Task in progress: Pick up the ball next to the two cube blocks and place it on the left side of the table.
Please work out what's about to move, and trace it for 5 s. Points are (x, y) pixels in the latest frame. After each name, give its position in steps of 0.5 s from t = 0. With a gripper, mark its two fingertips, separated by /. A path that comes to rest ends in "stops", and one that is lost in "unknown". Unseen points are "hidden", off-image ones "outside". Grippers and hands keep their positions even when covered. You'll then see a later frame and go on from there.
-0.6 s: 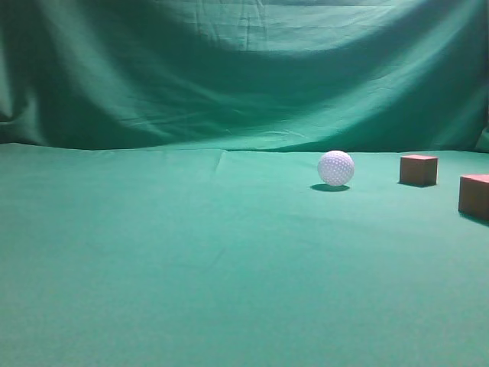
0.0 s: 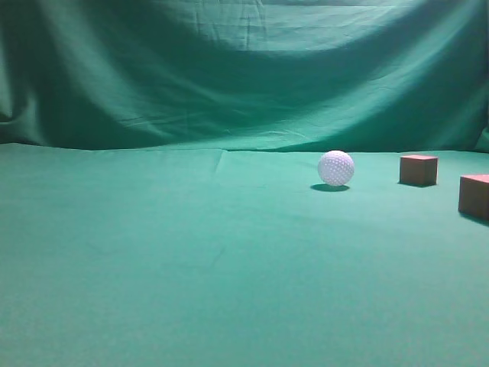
white golf ball: (336, 168) (336, 168) (336, 168) (336, 168) (336, 168) (336, 168) (332, 161) (241, 107) (75, 68) (13, 153) hidden
robot's right gripper: outside outside outside outside (432, 1)/(432, 1) (313, 110)/(363, 109) (313, 171)/(347, 168) (251, 99)/(274, 106) outside/(11, 81) outside/(4, 159) outside/(16, 138)

